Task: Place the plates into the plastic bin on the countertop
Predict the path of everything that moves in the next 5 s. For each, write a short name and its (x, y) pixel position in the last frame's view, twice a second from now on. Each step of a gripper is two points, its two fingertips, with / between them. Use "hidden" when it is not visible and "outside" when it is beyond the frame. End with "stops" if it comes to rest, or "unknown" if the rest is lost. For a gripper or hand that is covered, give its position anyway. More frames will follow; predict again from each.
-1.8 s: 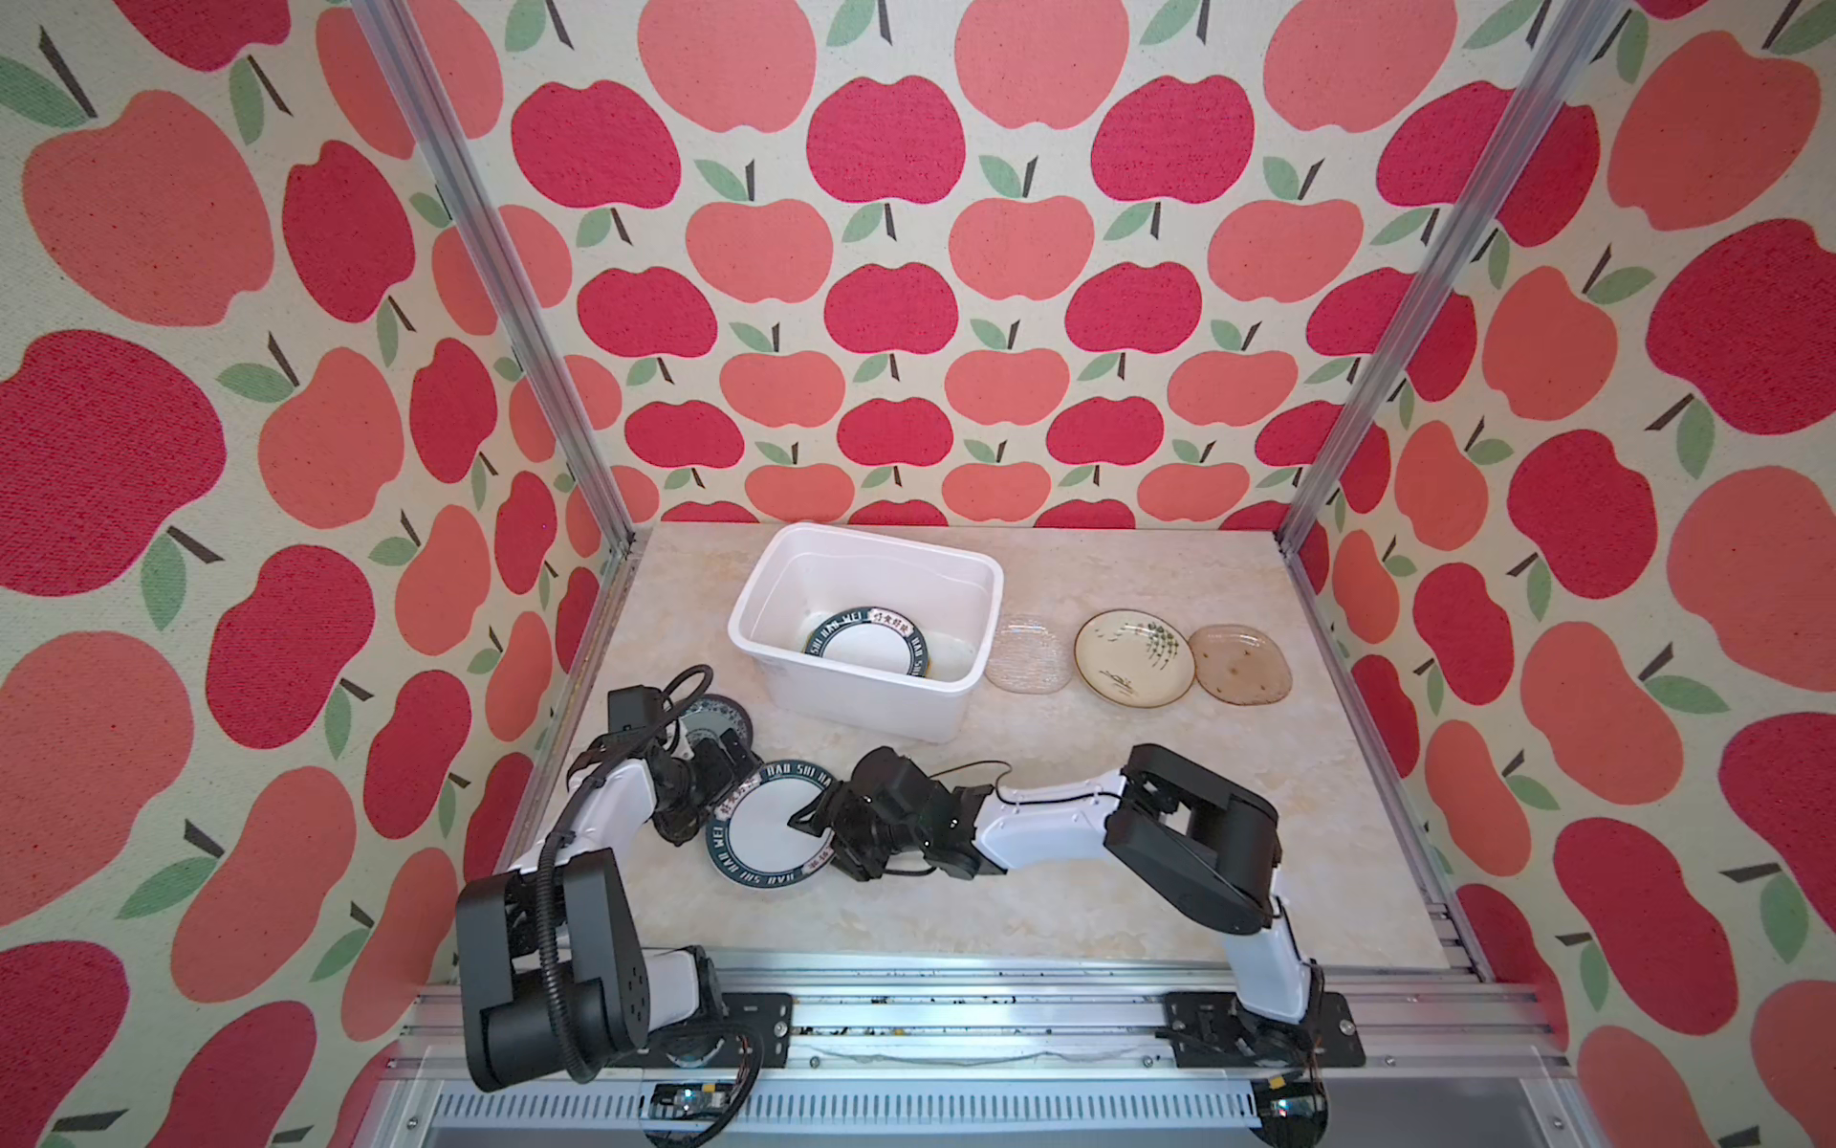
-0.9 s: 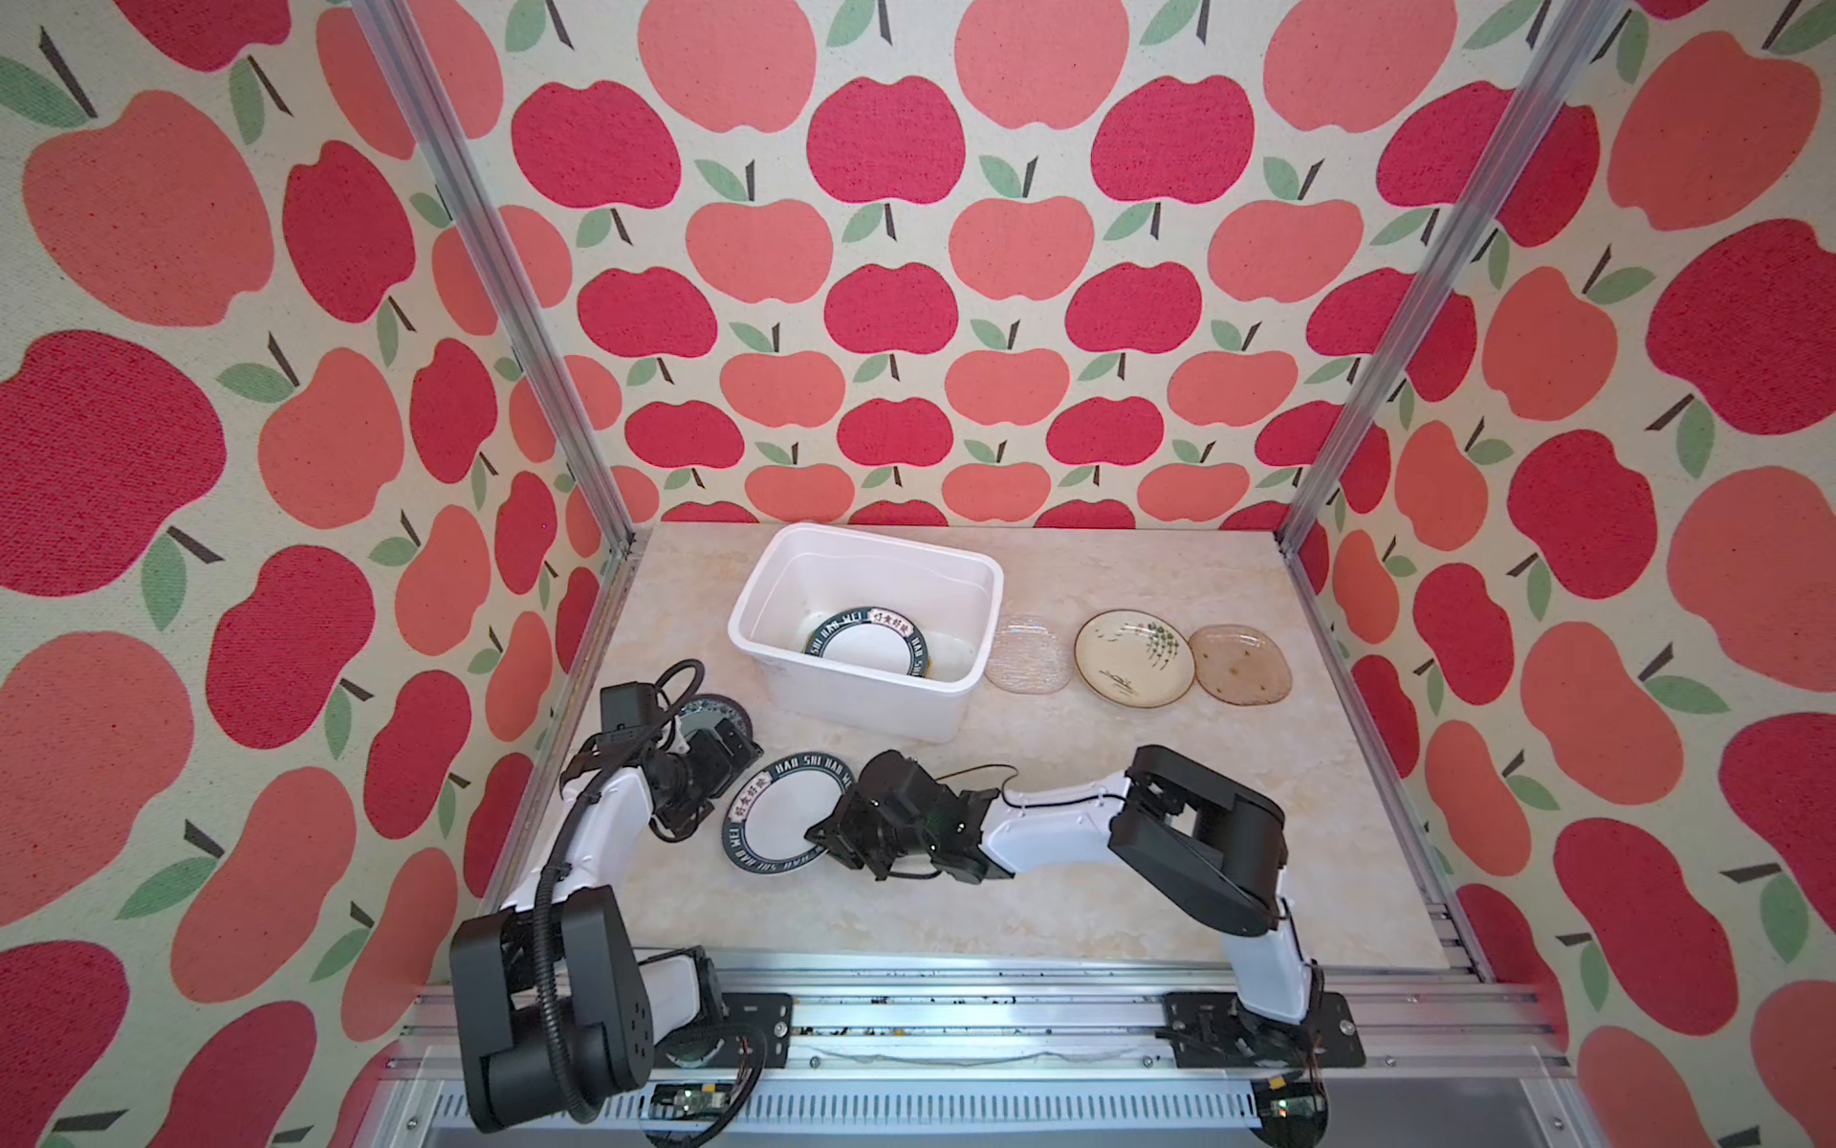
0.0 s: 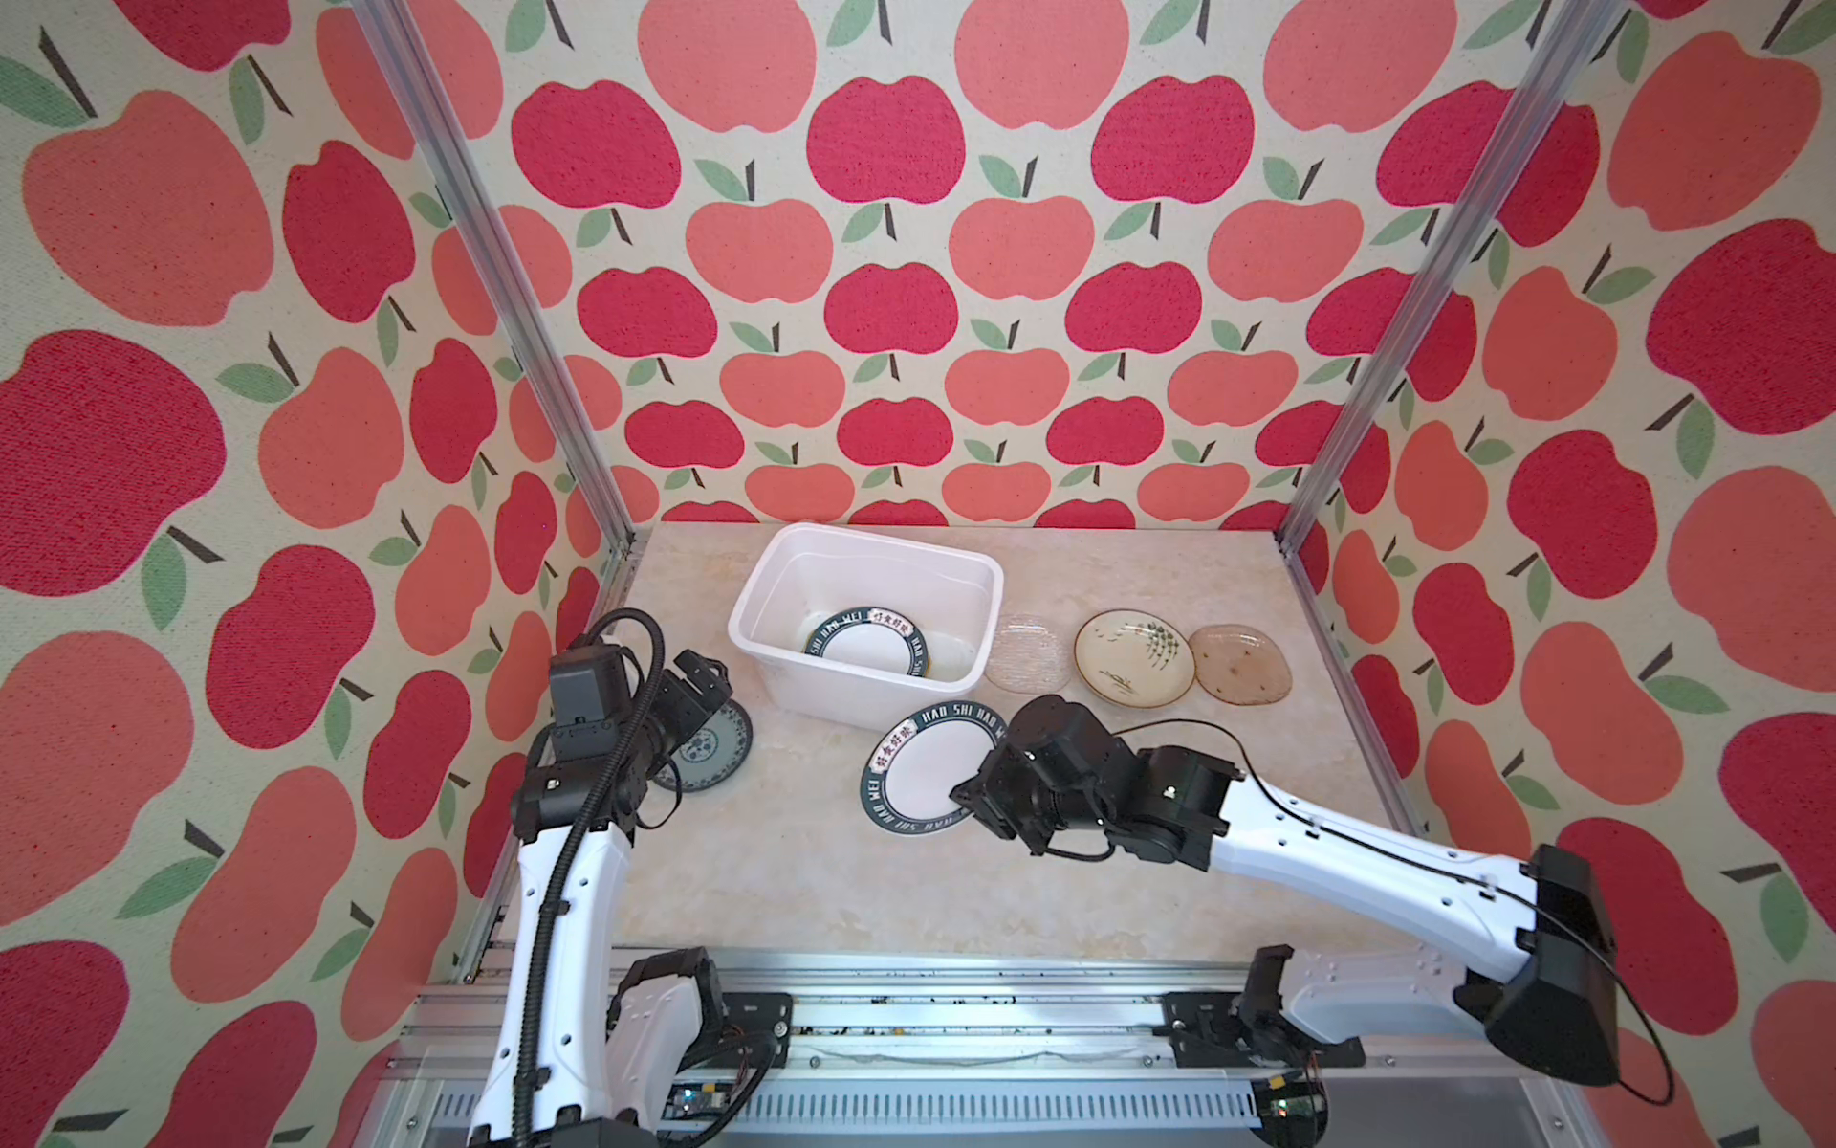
white plate with dark green lettered rim: (935, 766) (1000, 709) (1004, 640) (931, 586) (894, 592) (884, 614) (875, 626) (869, 631) stops
robot's left gripper: (670, 722)/(722, 667) (712, 681)/(775, 642) (722, 657)/(800, 642) (766, 649)/(844, 677) (775, 640)/(853, 679) stops
robot's right gripper: (953, 794)/(957, 799) (1072, 778)/(1078, 782) (1037, 643)/(1043, 645) (943, 599)/(949, 602) (913, 608)/(917, 612) (898, 630)/(902, 634) (884, 643)/(890, 648) (875, 640)/(891, 653) (883, 656)/(917, 673) (878, 658)/(928, 674) (857, 657)/(910, 667)

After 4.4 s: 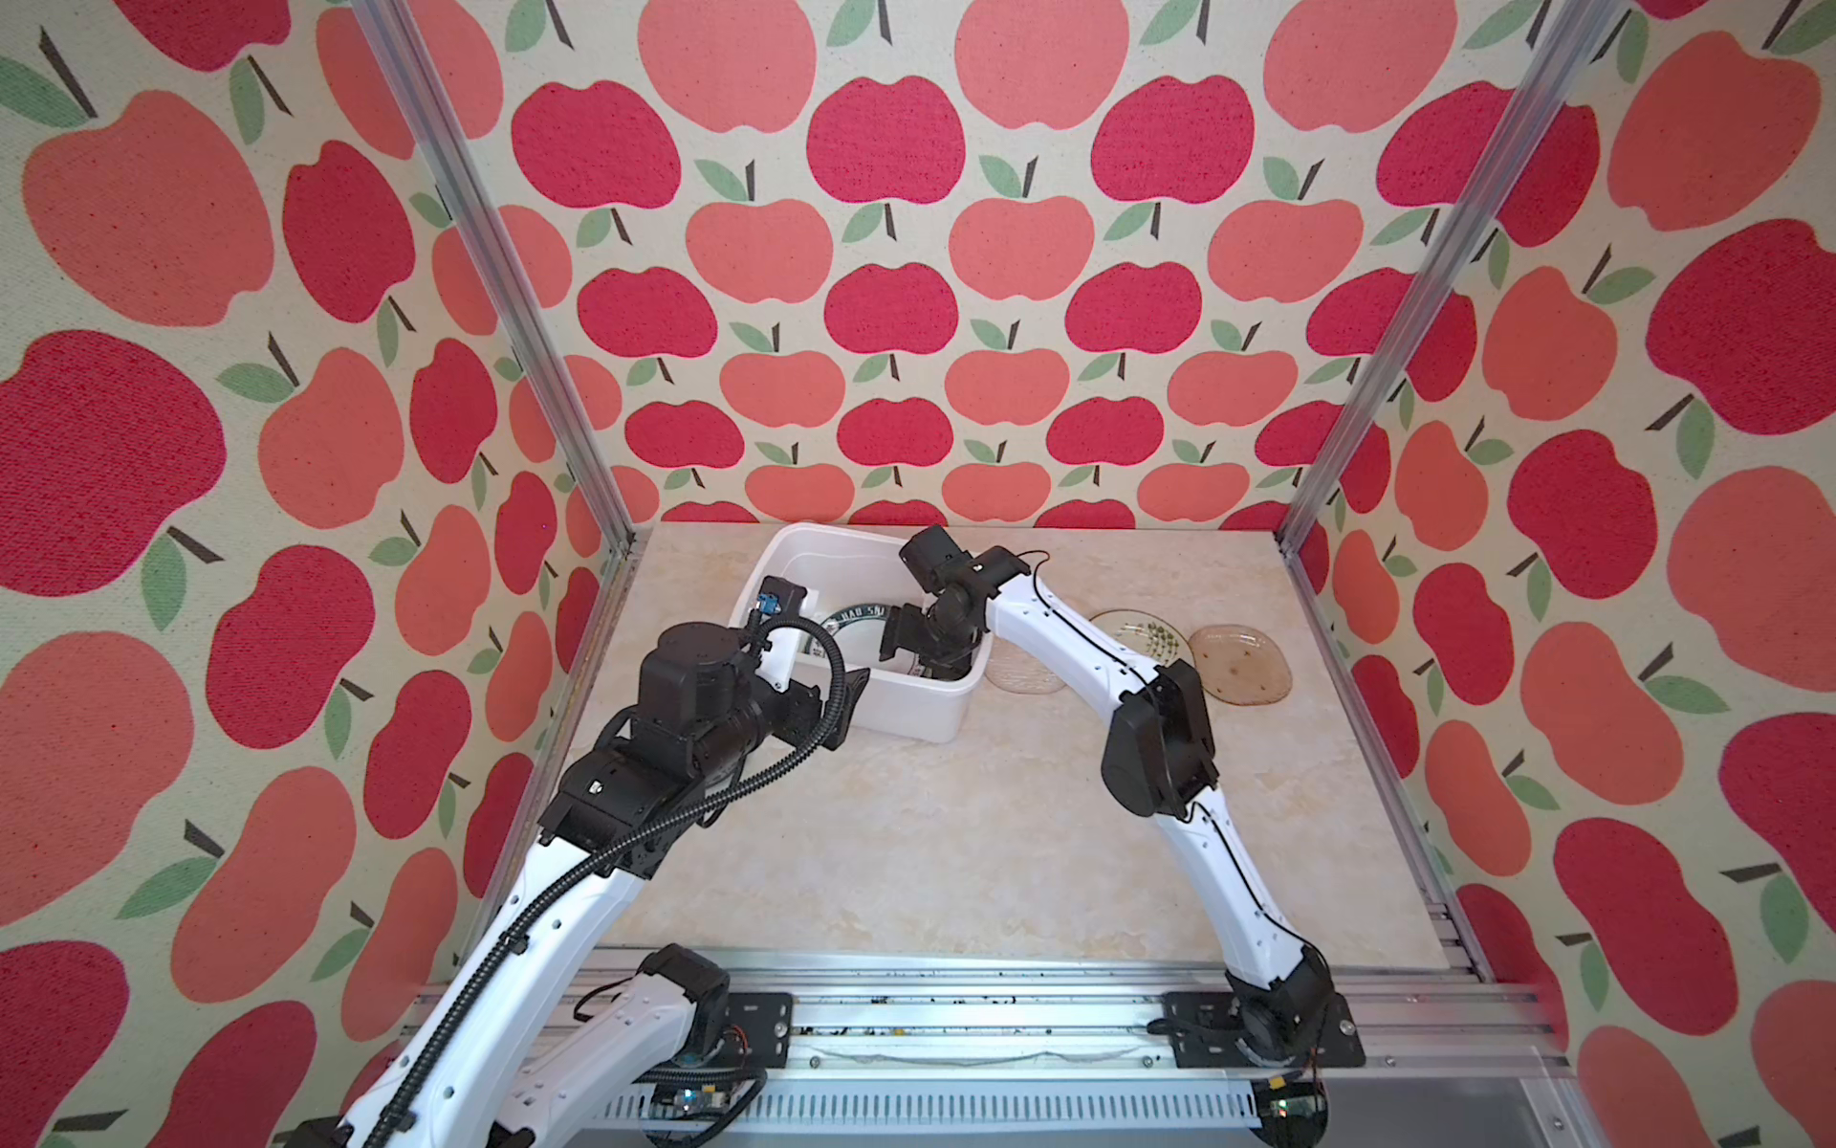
cream plate with leaf pattern: (1133, 657) (1133, 657) (1133, 657) (1133, 657) (1133, 657) (1133, 657) (1133, 657) (1133, 657) (1133, 658) (1132, 672) (1112, 705)
robot's left gripper: (790, 638)/(867, 673) (790, 640)/(866, 675) (783, 638)/(861, 673) (768, 632)/(850, 662) (823, 631)/(900, 675) (921, 668)/(987, 733) (967, 692)/(1020, 770) (969, 696)/(1019, 775) (959, 704)/(1009, 780) (949, 697)/(1001, 773) (937, 692)/(991, 768)
robot's right gripper: (881, 657)/(931, 674) (862, 660)/(912, 672) (860, 653)/(923, 654) (871, 574)/(934, 573) (1029, 616)/(1092, 623) (1156, 685)/(1198, 727) (1161, 704)/(1185, 739) (1151, 690)/(1169, 716) (1153, 701)/(1162, 714) (1156, 712)/(1163, 721) (1152, 759)/(1160, 766)

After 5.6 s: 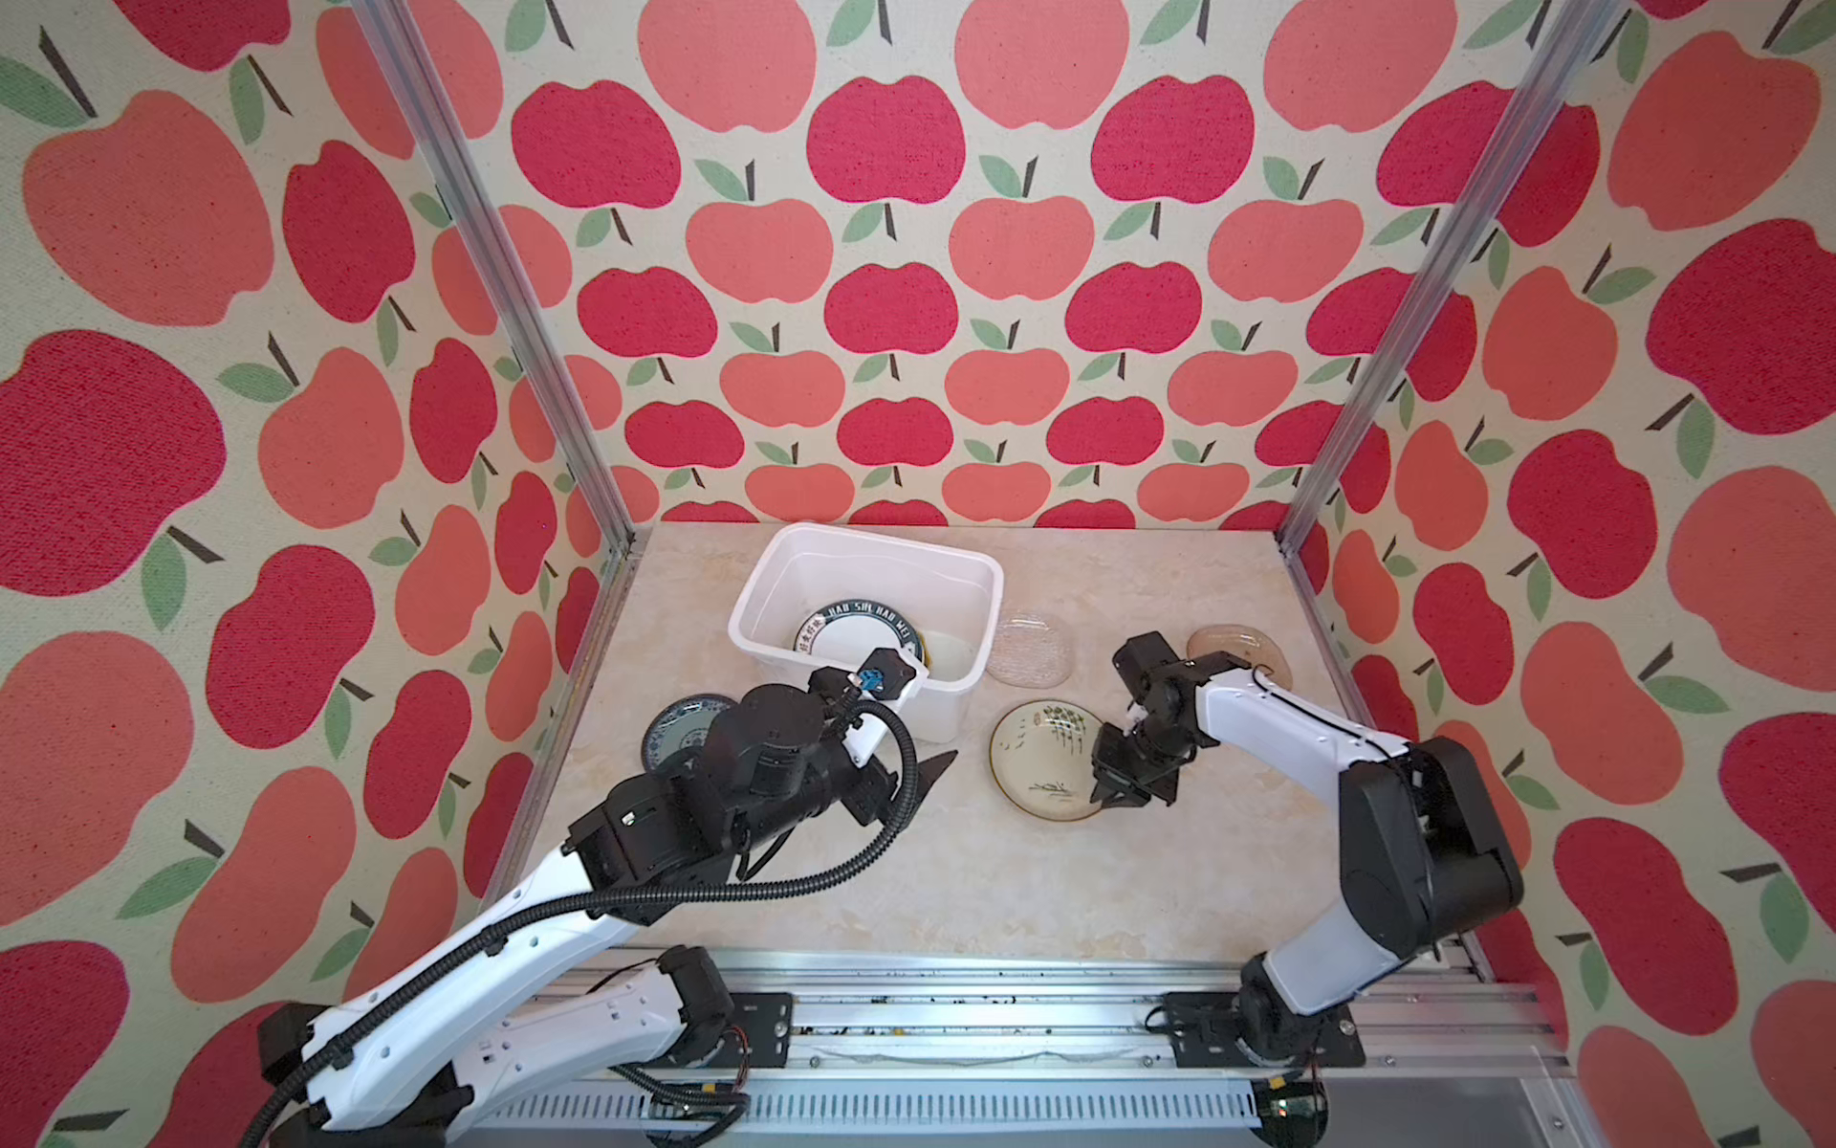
cream plate with leaf pattern: (1056, 758) (1056, 758) (1056, 758) (1056, 758) (1050, 755) (1035, 747) (1022, 736) stops
robot's left gripper: (886, 684)/(952, 754) (879, 691)/(947, 757) (897, 672)/(967, 732) (896, 639)/(971, 647) (929, 665)/(997, 670) (948, 668)/(1015, 674) (963, 673)/(1030, 682) stops
robot's right gripper: (1092, 800)/(1102, 806) (1079, 778)/(1113, 796) (1106, 787)/(1140, 814) (1098, 766)/(1134, 801) (1080, 763)/(1107, 800) (1058, 745)/(1073, 779) (1050, 736)/(1061, 768) stops

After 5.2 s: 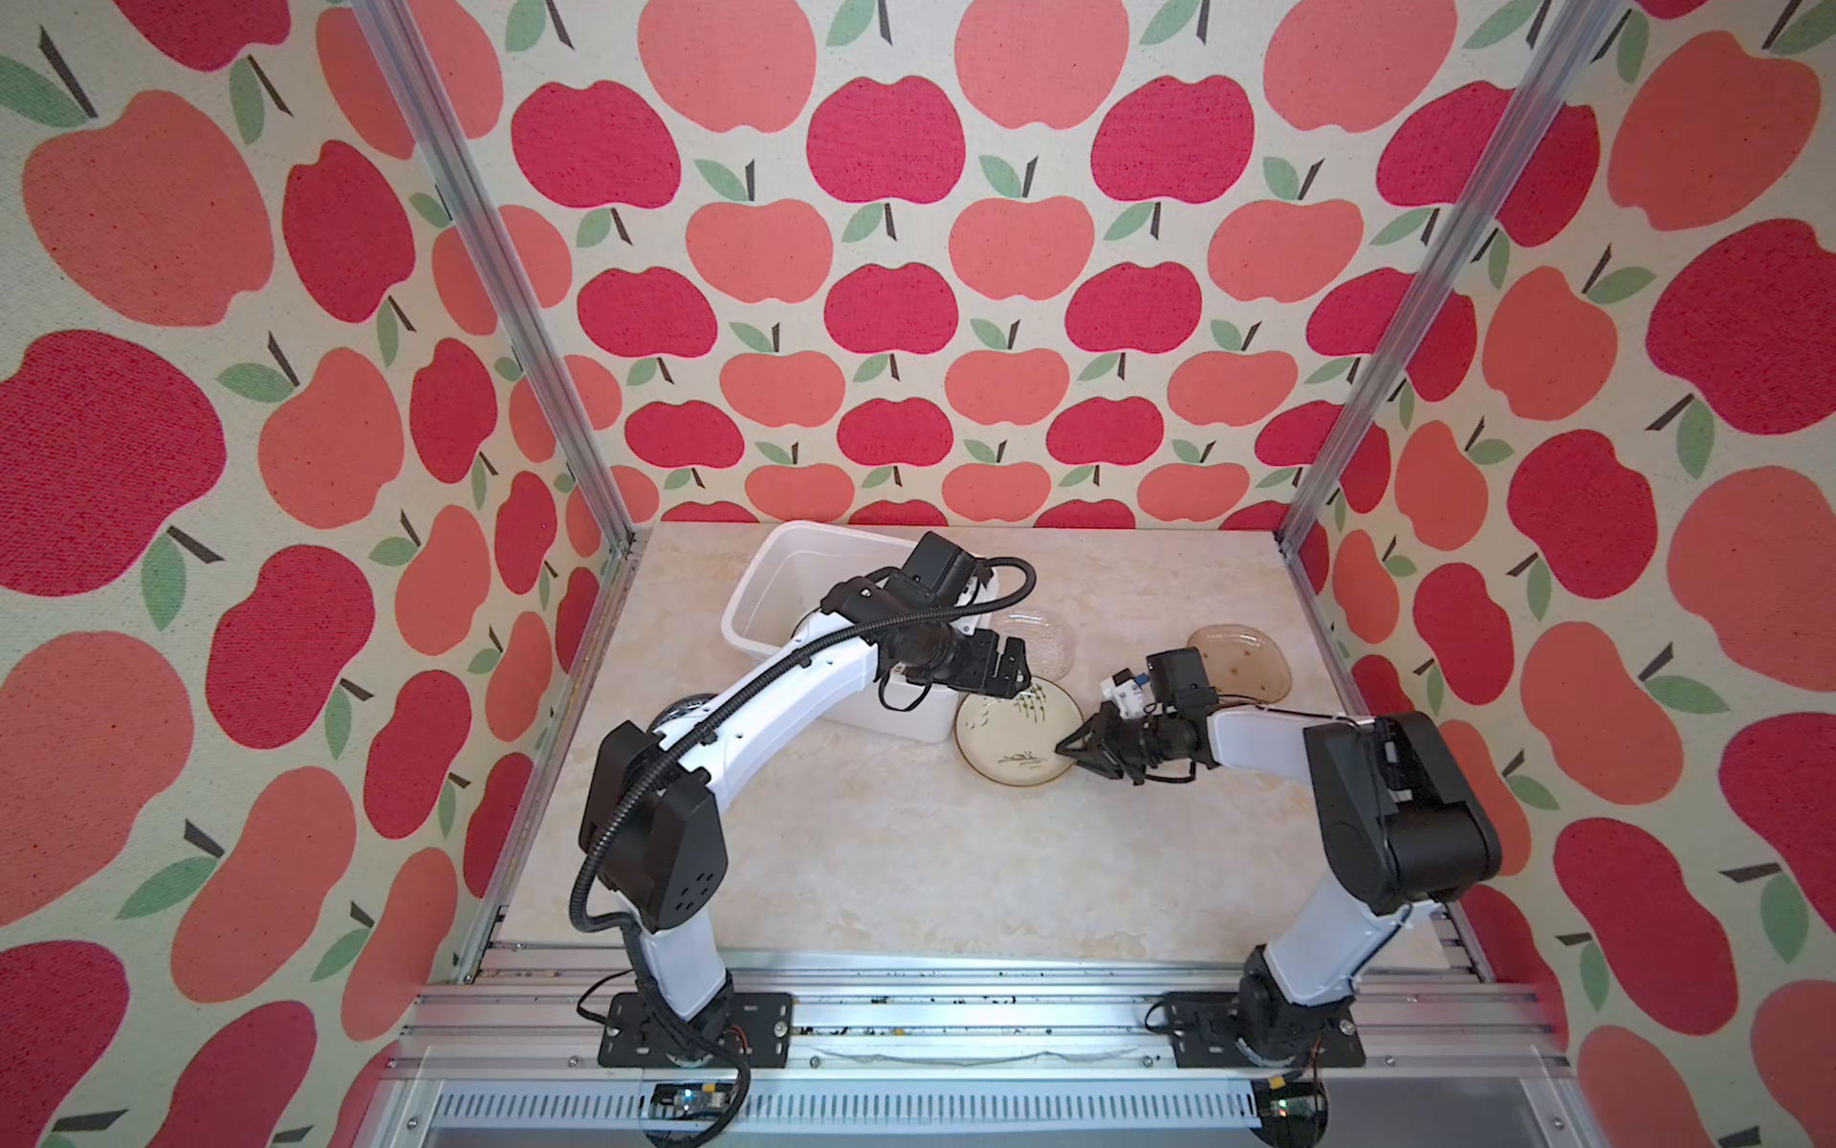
cream plate with leaf pattern: (1018, 729) (1027, 740) (1061, 715) (1022, 631) (913, 582) (861, 585) (839, 607) (828, 620) (828, 627) (832, 632) (843, 636)
robot's left gripper: (962, 673)/(1030, 682) (960, 672)/(1028, 682) (932, 631)/(1002, 644) (769, 621)/(846, 617) (726, 660)/(807, 654) (726, 674)/(806, 672) (733, 665)/(813, 663) stops
robot's right gripper: (1056, 749)/(1063, 757) (1065, 764)/(1070, 769) (1111, 737)/(1117, 741) (1079, 646)/(1086, 650) (957, 587)/(963, 590) (907, 602)/(914, 606) (878, 626)/(885, 630) (864, 634)/(870, 638) (866, 645)/(873, 649) (859, 640)/(877, 651) (861, 645)/(893, 662)

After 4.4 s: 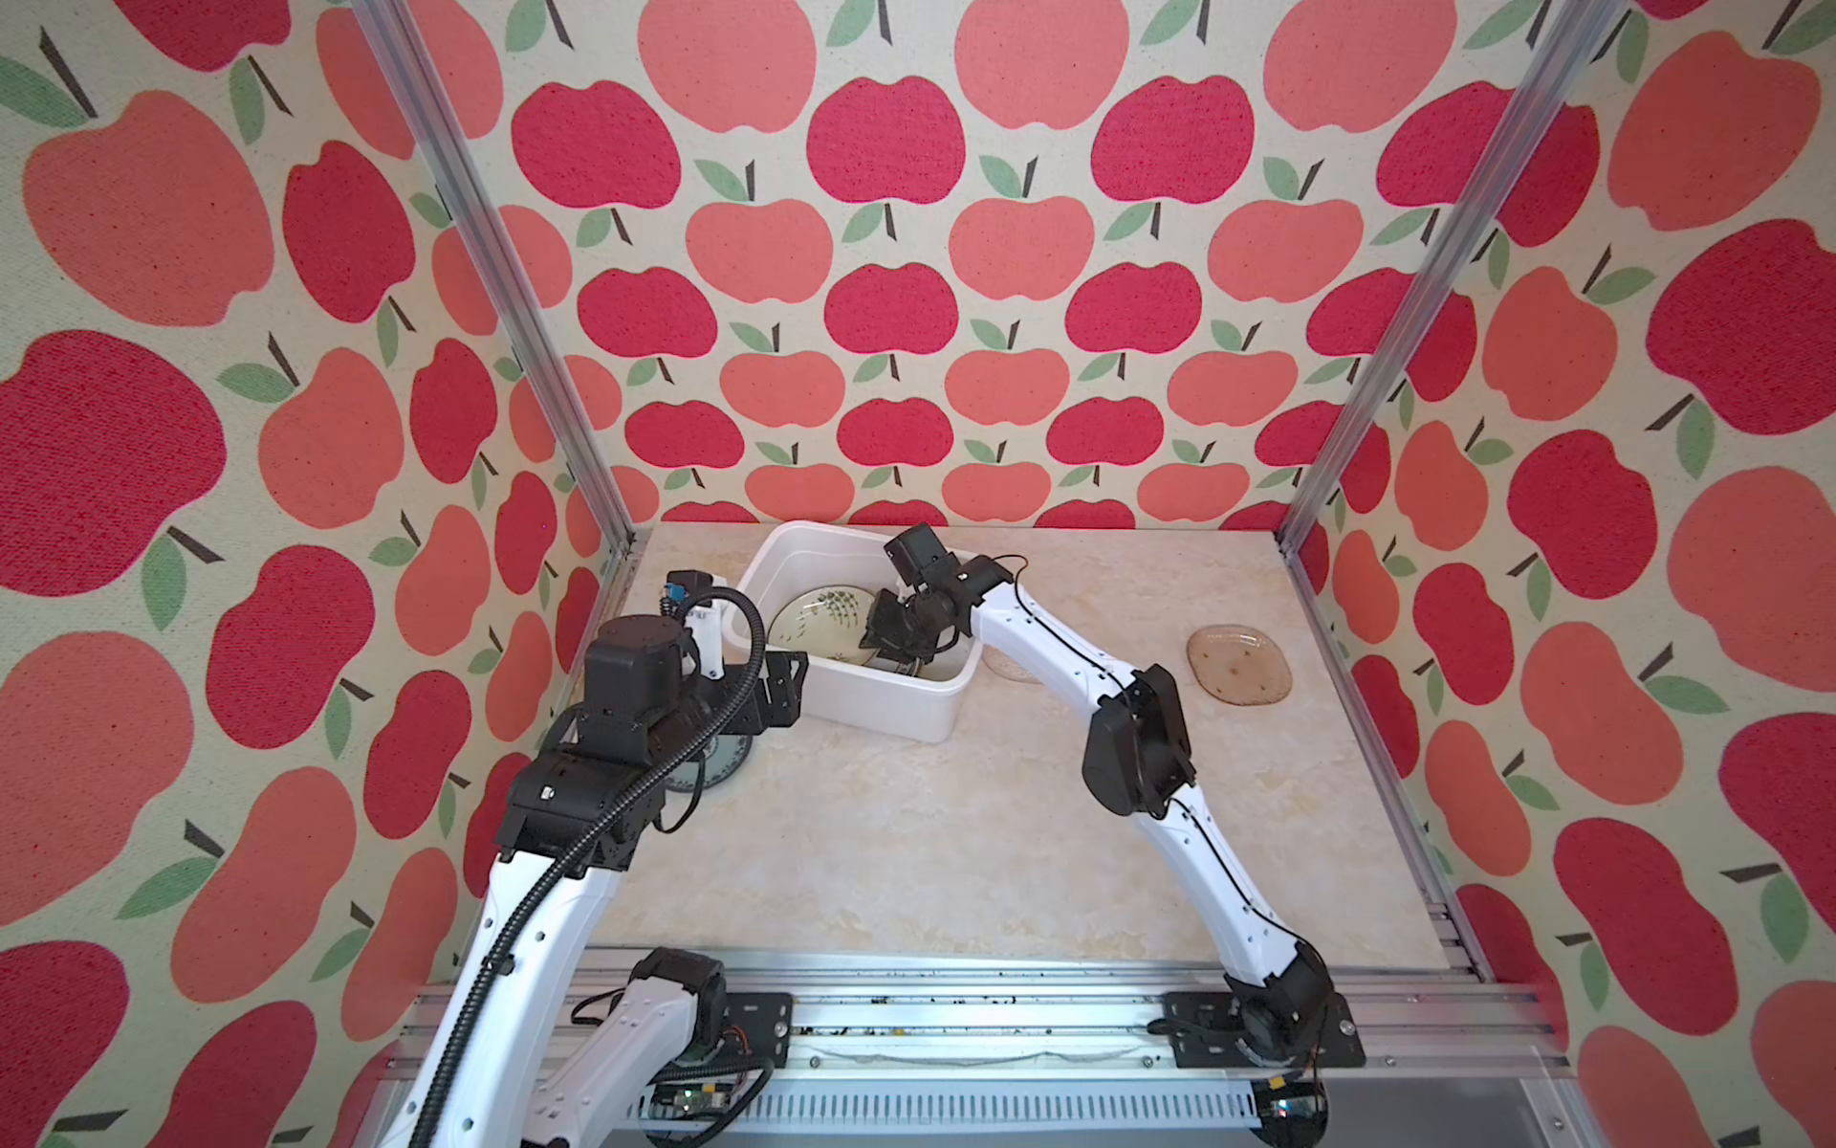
robot's left gripper: (724, 660)/(804, 658) (722, 660)/(802, 657) (715, 664)/(796, 659) (694, 714)/(762, 671) (683, 793)/(729, 725) (663, 796)/(708, 738) (629, 788)/(666, 743) (644, 787)/(670, 750) (657, 766)/(670, 748) (673, 755)/(679, 750) (672, 754)/(675, 750)
robot's right gripper: (861, 642)/(875, 650) (859, 643)/(887, 659) (868, 631)/(917, 653) (873, 570)/(930, 583) (910, 570)/(968, 574) (937, 607)/(985, 611) (912, 636)/(951, 647) (898, 626)/(933, 641) (901, 623)/(936, 639) (912, 619)/(948, 636) (928, 614)/(963, 632)

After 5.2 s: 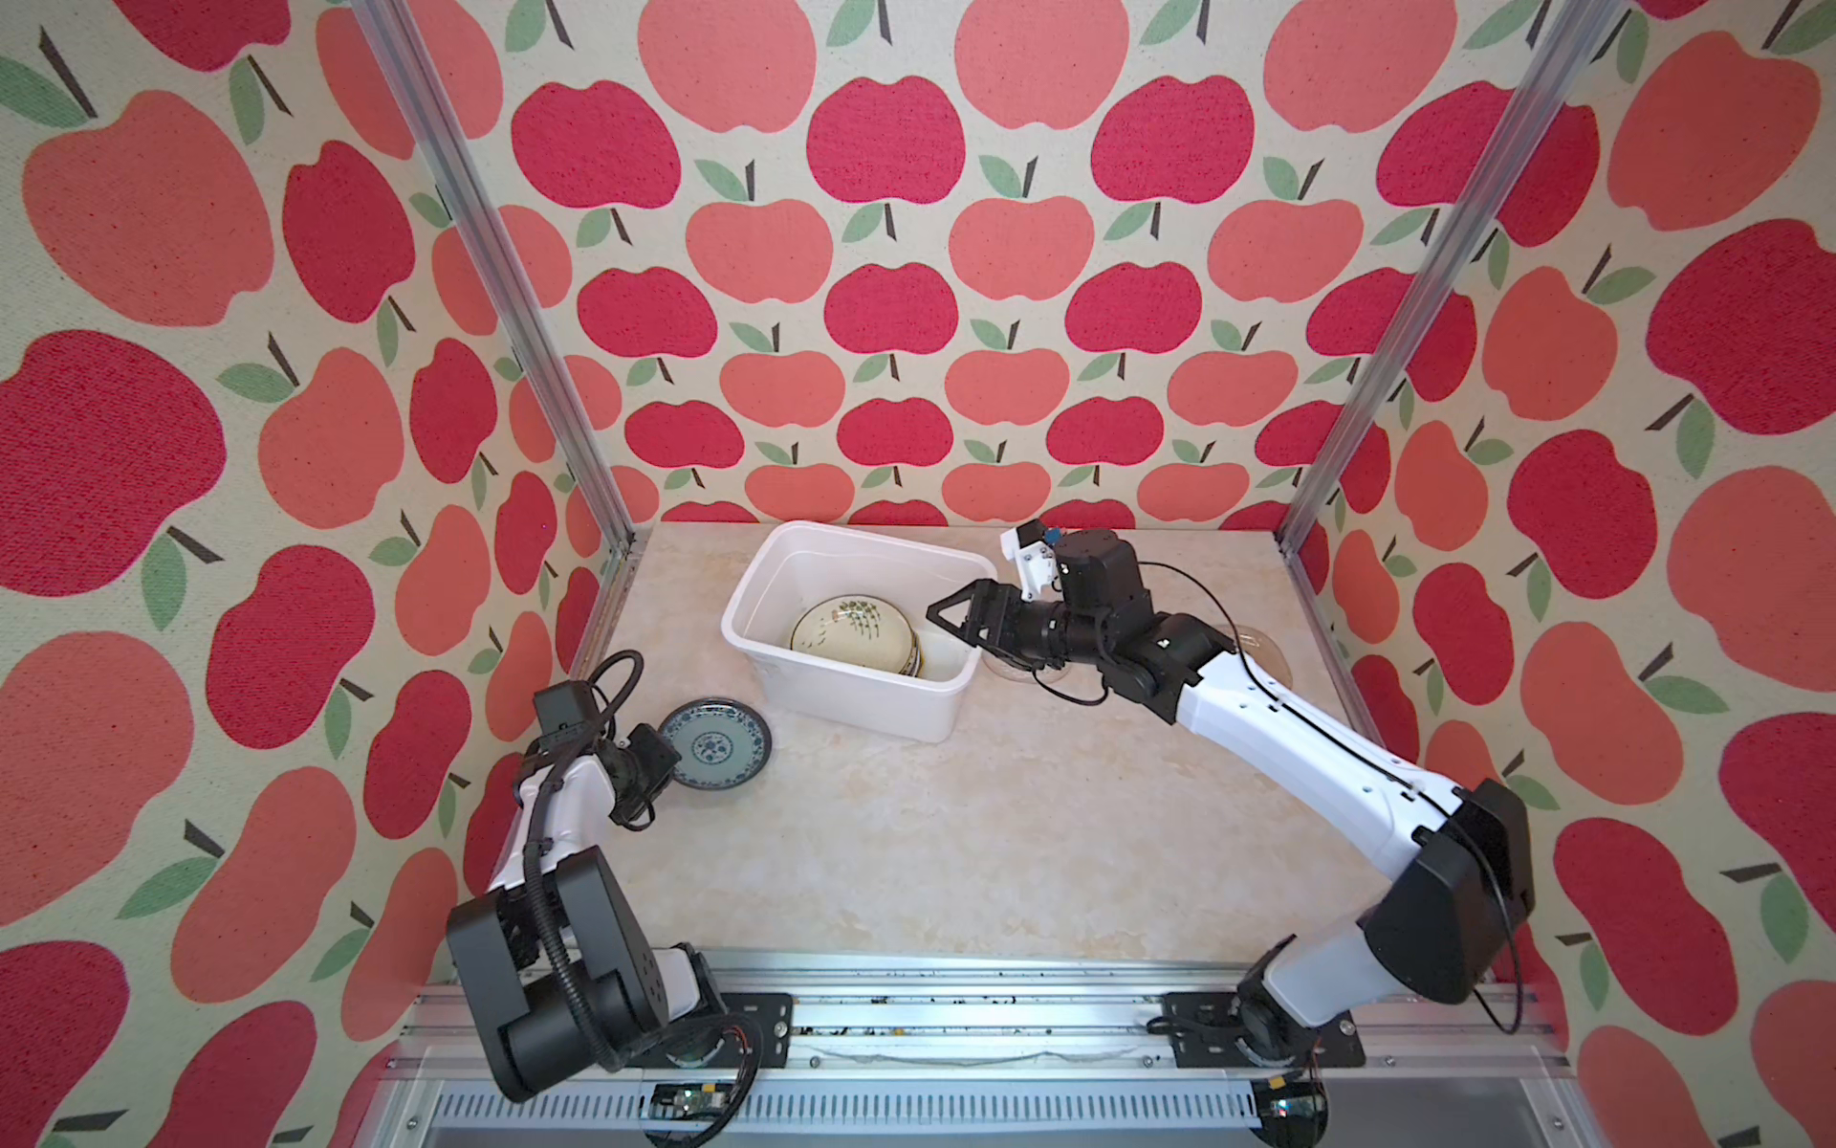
small blue patterned plate: (714, 743) (688, 731) (677, 685) (725, 626) (820, 619) (877, 632) (894, 632) (901, 624) (895, 605) (871, 568) (849, 574)
robot's left gripper: (667, 772)/(671, 769) (657, 782)/(660, 777) (634, 732)/(636, 727) (670, 664)/(672, 660) (771, 650)/(774, 646) (821, 657)/(824, 654) (835, 653)/(837, 650) (839, 644)/(842, 642) (797, 640)/(832, 623) (756, 645)/(820, 649) (752, 645)/(820, 647)
robot's right gripper: (929, 613)/(964, 632) (911, 633)/(949, 650) (902, 642)/(941, 658) (943, 579)/(973, 599) (955, 601)/(981, 620) (945, 612)/(971, 630) (937, 613)/(948, 621) (939, 621)/(943, 623) (940, 601)/(944, 604) (910, 567)/(914, 571) (873, 597)/(878, 600)

